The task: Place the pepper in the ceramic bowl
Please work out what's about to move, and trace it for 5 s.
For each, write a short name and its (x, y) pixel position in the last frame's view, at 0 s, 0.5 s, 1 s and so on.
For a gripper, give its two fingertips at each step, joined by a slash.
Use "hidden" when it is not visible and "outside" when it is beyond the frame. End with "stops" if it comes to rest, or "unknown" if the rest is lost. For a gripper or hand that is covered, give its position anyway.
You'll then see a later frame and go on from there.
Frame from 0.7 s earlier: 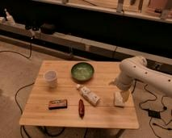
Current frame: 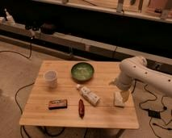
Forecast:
robot's right gripper: (124, 102)/(111, 86) (124, 102)/(111, 86) (124, 102)/(111, 86) (124, 102)/(111, 86) (116, 102)/(102, 88) (96, 104)/(81, 92) (96, 106)/(81, 93) (96, 110)/(83, 96) (93, 113)/(81, 98) (89, 116)/(76, 103) (85, 114)/(77, 106)

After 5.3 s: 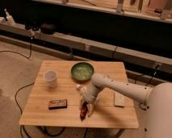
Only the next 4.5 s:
dark red pepper: (84, 111) (85, 106) (86, 102) (94, 94) (96, 88) (94, 83) (90, 77) (85, 72) (82, 71) (83, 67)
robot's right gripper: (83, 110)/(80, 107) (83, 106)/(83, 105) (86, 103)/(85, 102) (98, 92)/(97, 91) (98, 89)/(98, 88) (100, 75)/(100, 74) (93, 74)/(93, 73) (87, 73)/(87, 72) (84, 71)/(84, 70) (87, 71)/(83, 63)

